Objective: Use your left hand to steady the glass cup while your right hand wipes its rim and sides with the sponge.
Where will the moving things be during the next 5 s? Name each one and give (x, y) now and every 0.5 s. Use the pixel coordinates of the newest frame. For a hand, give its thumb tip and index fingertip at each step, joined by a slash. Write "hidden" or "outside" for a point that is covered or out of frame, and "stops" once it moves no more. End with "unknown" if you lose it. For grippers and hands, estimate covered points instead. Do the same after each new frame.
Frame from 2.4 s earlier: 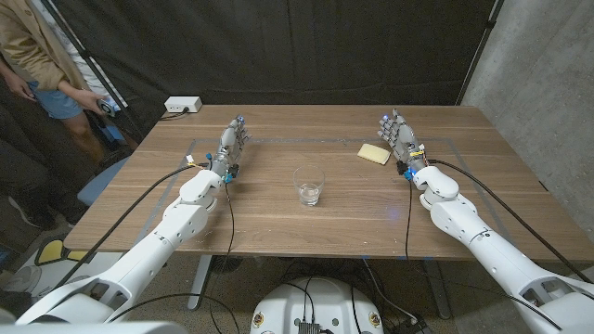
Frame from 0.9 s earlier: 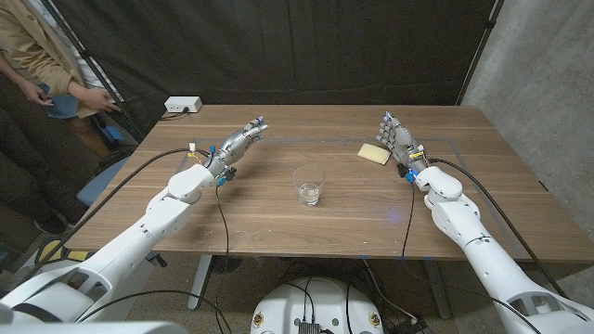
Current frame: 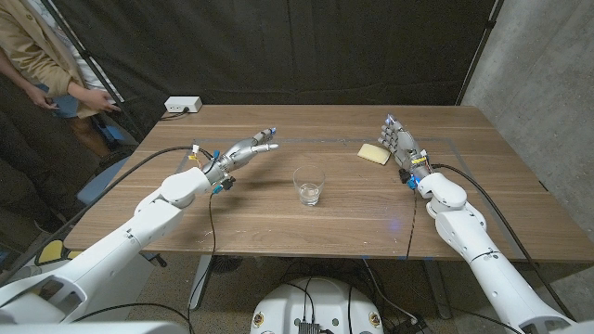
clear glass cup: (309, 186) (309, 186) (309, 186) (309, 186) (309, 186) (309, 186) (311, 185) (314, 184) (316, 183) (314, 175) (310, 168)
left robot hand: (278, 146)/(275, 129) (285, 157)/(283, 135) (292, 169)/(292, 143) (299, 178)/(302, 148) (302, 183)/(308, 152) (302, 187)/(310, 155) (303, 187)/(314, 158) (305, 187)/(317, 161) (307, 187)/(320, 163) (307, 179)/(314, 155) (304, 173)/(309, 149)
right robot hand: (388, 122)/(389, 115) (391, 123)/(392, 118) (391, 125)/(392, 120) (391, 126)/(393, 121) (391, 127)/(393, 122) (391, 128)/(393, 123) (390, 128)/(392, 123) (390, 127)/(392, 122) (390, 127)/(392, 122) (385, 127)/(386, 122) (376, 128)/(379, 122)

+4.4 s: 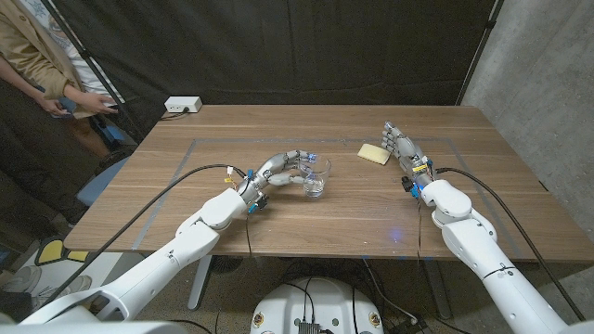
clear glass cup: (315, 176) (311, 169) (306, 164) (302, 159) (301, 156) (300, 155) (300, 154) stops
left robot hand: (307, 181)/(316, 157) (304, 173)/(310, 150) (300, 169)/(305, 145) (297, 164)/(301, 140) (295, 161)/(300, 138) (295, 159)/(299, 136) stops
right robot hand: (387, 127)/(387, 122) (378, 127)/(381, 122) (367, 129)/(374, 122) (358, 131)/(369, 122) (356, 135)/(367, 122) (359, 140)/(368, 127) (360, 144)/(369, 131) (361, 148)/(370, 135) (361, 152)/(372, 139) stops

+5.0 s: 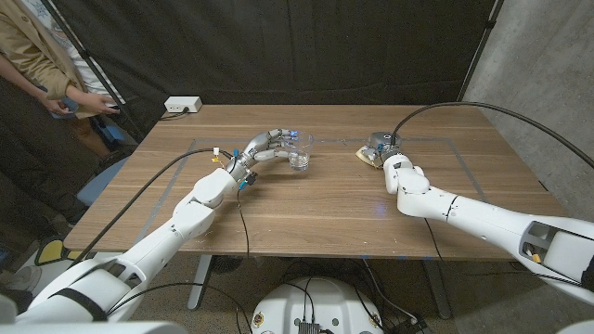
clear glass cup: (299, 150) (299, 149) (300, 149) (301, 148) (301, 148) (302, 147) (304, 146) (306, 144) (309, 145) (311, 146) (313, 148)
yellow sponge: (370, 156) (369, 155) (367, 153) (364, 146) (362, 141) (360, 139) (356, 141) (351, 143) (347, 140) (344, 136) (342, 131)
left robot hand: (293, 155)/(297, 134) (294, 154)/(297, 133) (295, 153)/(298, 132) (296, 153)/(299, 132) (297, 152)/(300, 130) (298, 151)/(300, 129) (299, 150)/(301, 127) (301, 149)/(304, 125) (303, 149)/(306, 126) (305, 151)/(308, 128) (308, 153)/(310, 129)
right robot hand: (363, 152)/(369, 142) (363, 150)/(368, 141) (363, 148)/(366, 139) (361, 139)/(365, 132) (360, 134)/(360, 129) (362, 133)/(358, 127) (360, 136)/(355, 129) (356, 138)/(351, 130) (353, 136)/(348, 128) (351, 132)/(346, 124) (349, 127)/(345, 119)

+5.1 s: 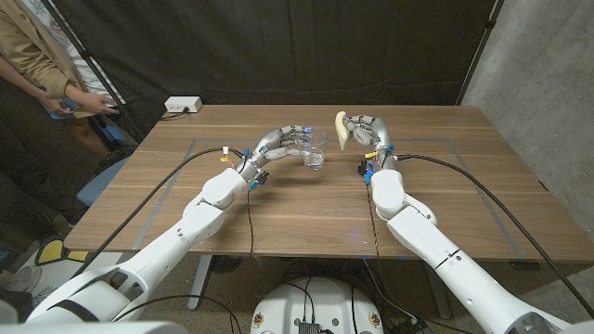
yellow sponge: (342, 130) (339, 127) (337, 128) (335, 130) (333, 132) (332, 141) (332, 153) (329, 148) (326, 133) (321, 125) (324, 132)
right robot hand: (349, 126)/(344, 118) (346, 124)/(342, 115) (344, 124)/(339, 116) (342, 127)/(337, 118) (339, 129)/(335, 120) (339, 138)/(336, 130) (339, 149)/(335, 141) (336, 144)/(332, 137) (333, 129)/(328, 121) (328, 121)/(321, 113) (331, 128)/(326, 120)

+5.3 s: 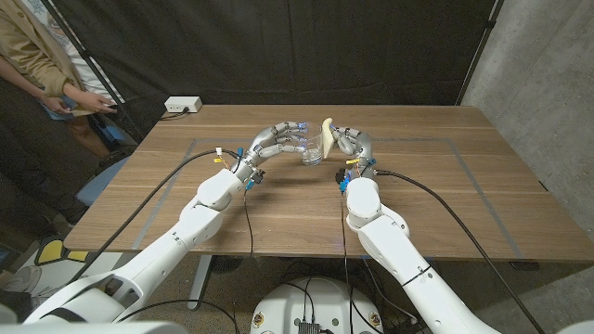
clear glass cup: (311, 145) (309, 143) (308, 143) (307, 144) (304, 146) (300, 148) (296, 150) (295, 154) (294, 158) stops
yellow sponge: (328, 137) (327, 150) (332, 145) (337, 139) (345, 139) (354, 141) (363, 142) (368, 153) (372, 162) (373, 164) (375, 167)
left robot hand: (305, 148)/(307, 125) (303, 148)/(304, 124) (302, 148)/(304, 125) (302, 149)/(304, 125) (298, 151)/(300, 127) (293, 153)/(296, 130) (289, 155)/(291, 133) (287, 159)/(291, 137) (286, 162)/(291, 141) (287, 164)/(293, 143) (288, 165)/(294, 145)
right robot hand: (334, 134)/(330, 127) (334, 148)/(329, 141) (339, 142)/(334, 135) (343, 136)/(339, 128) (351, 136)/(347, 128) (359, 137)/(356, 129) (368, 138)/(365, 130) (372, 149)/(370, 141) (376, 158)/(374, 151) (377, 161)/(374, 153) (377, 163)/(375, 156)

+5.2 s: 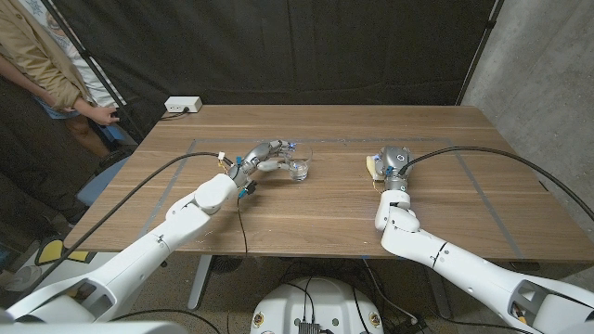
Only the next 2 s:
left robot hand: (289, 166)/(295, 146) (291, 159)/(295, 137) (301, 155)/(294, 130) (300, 144)/(288, 116) (294, 133)/(283, 107)
right robot hand: (378, 164)/(375, 157) (372, 158)/(378, 146) (366, 154)/(377, 141) (362, 144)/(376, 132) (362, 129)/(377, 117)

